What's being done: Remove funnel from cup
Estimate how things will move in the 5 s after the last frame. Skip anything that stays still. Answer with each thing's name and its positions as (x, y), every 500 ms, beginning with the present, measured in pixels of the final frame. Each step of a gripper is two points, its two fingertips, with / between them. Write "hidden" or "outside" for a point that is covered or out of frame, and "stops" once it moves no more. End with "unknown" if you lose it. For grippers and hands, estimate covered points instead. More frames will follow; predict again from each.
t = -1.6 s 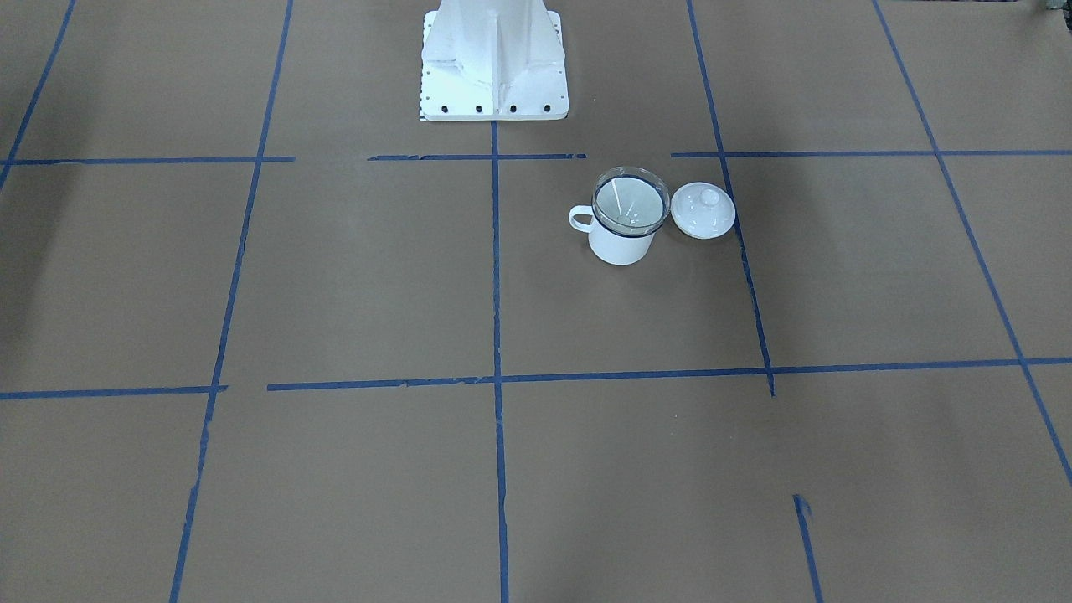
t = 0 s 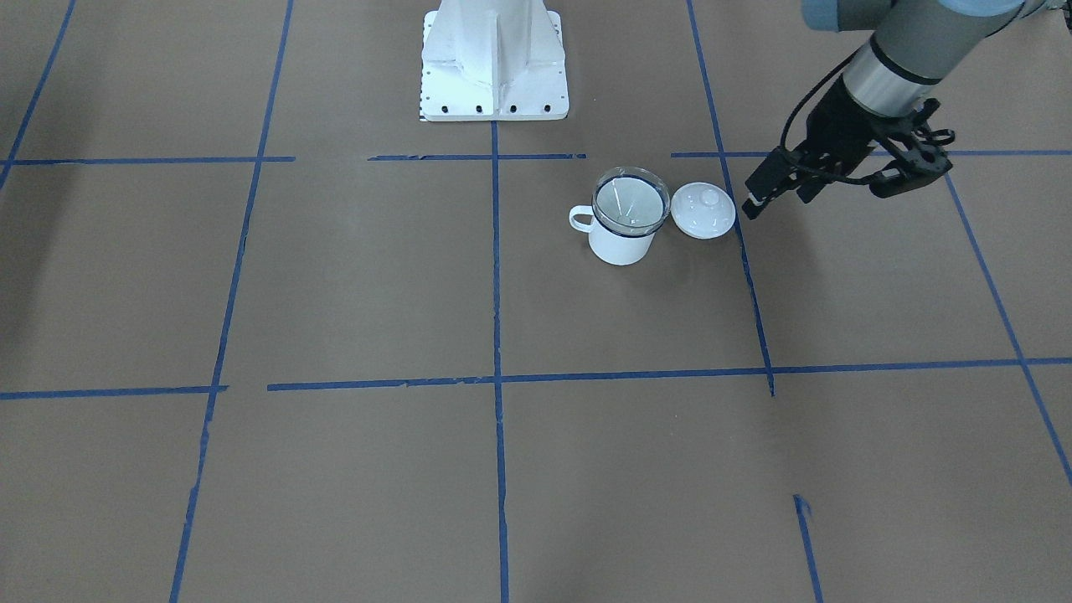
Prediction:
clear funnel: (630, 206) (630, 206) (630, 206) (630, 206) (630, 206) (631, 196) (650, 203) (668, 261) (670, 365) (679, 403) (691, 419)
robot's left gripper: (805, 200)/(755, 213) (682, 196)/(640, 229) (640, 203)/(612, 245) (630, 207)/(607, 244) (619, 216)/(607, 235) (611, 218)/(610, 220) (632, 211)/(631, 213) (646, 270)/(645, 272) (652, 377)/(651, 379) (690, 431)/(690, 433) (707, 438)/(708, 439)

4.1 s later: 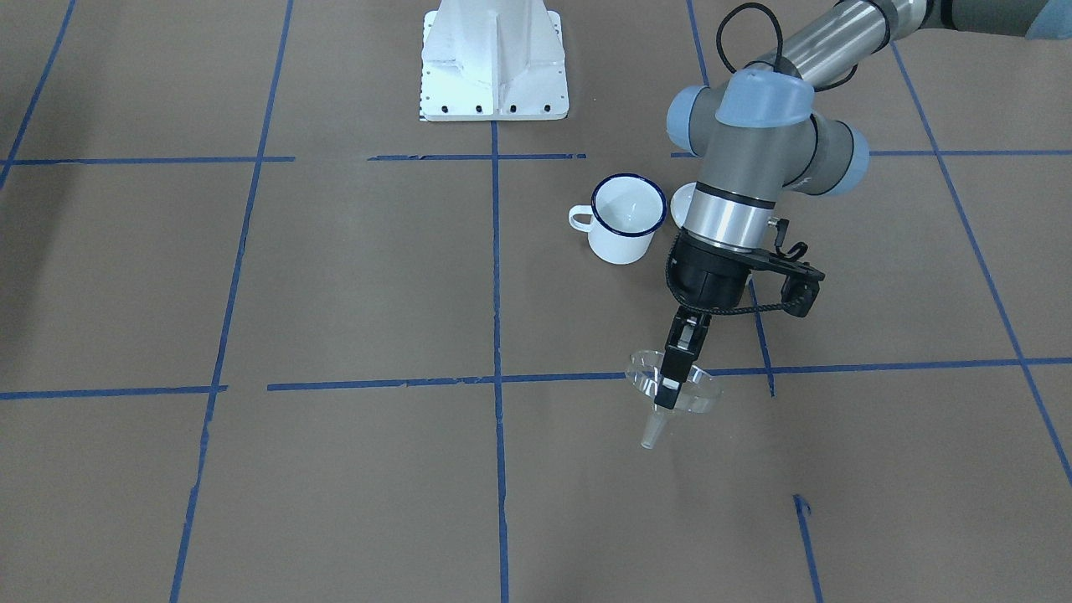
clear funnel: (670, 390) (682, 406) (694, 423) (693, 426) (688, 423) stops
robot's left gripper: (663, 398)/(663, 400) (695, 437)/(695, 438) (708, 437)/(708, 438) (695, 431)/(695, 432) (692, 430)/(692, 431) (695, 431)/(695, 432) (690, 427)/(692, 432) (695, 397)/(698, 414) (722, 326)/(717, 346) (746, 269)/(725, 296) (748, 211)/(720, 240)

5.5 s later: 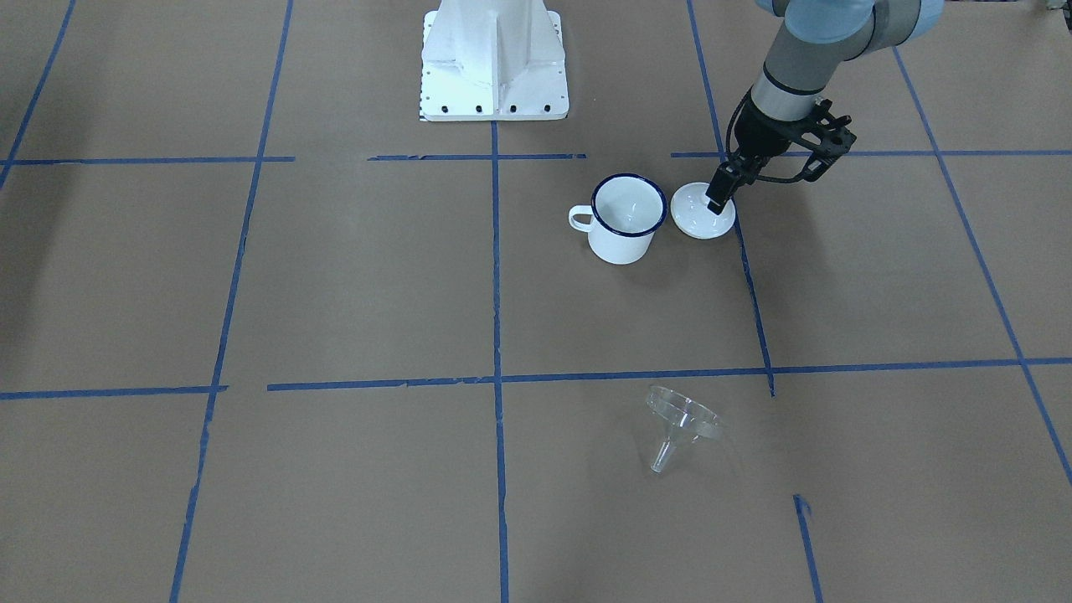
white round lid: (703, 209) (703, 209) (704, 209) (704, 209) (705, 209) (705, 209) (705, 209) (707, 207) (711, 201) (715, 195) (668, 194)
robot's left gripper: (744, 183)/(714, 210) (742, 175)/(711, 202) (730, 183)/(700, 208) (716, 184)/(692, 203) (711, 187)/(694, 200) (713, 186)/(693, 202) (716, 188)/(696, 204) (716, 191)/(700, 204) (726, 192)/(713, 203) (729, 172)/(716, 185) (674, 173)/(660, 188)

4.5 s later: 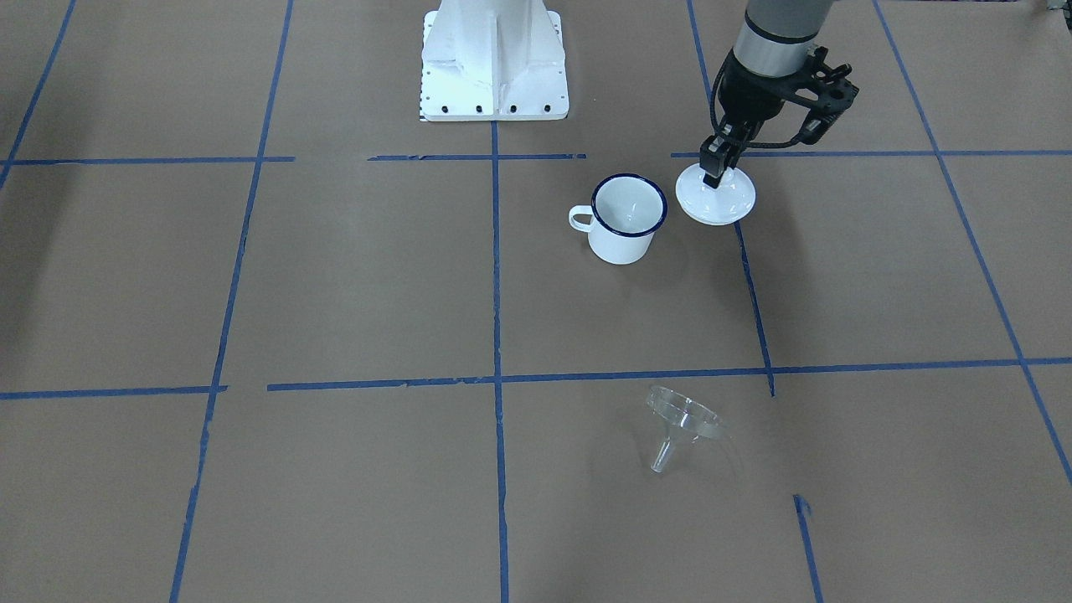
white round lid: (715, 194) (664, 194) (650, 196) (642, 199) (635, 201) stops
robot's left gripper: (725, 172)/(712, 185) (670, 172)/(656, 187) (646, 170)/(632, 184) (644, 174)/(630, 188) (643, 179)/(629, 194) (641, 183)/(627, 197) (641, 183)/(627, 197) (647, 177)/(623, 201) (649, 175)/(622, 202) (675, 179)/(642, 202) (808, 197)/(760, 215)

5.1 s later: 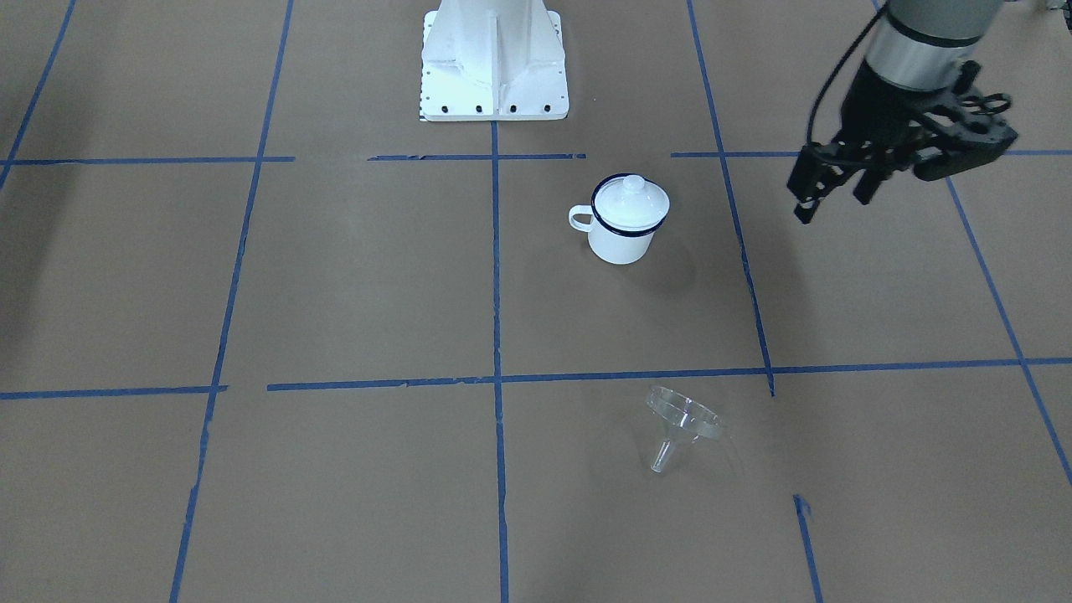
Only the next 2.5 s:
robot's left gripper: (859, 201)/(805, 218) outside/(1069, 188) outside outside outside outside

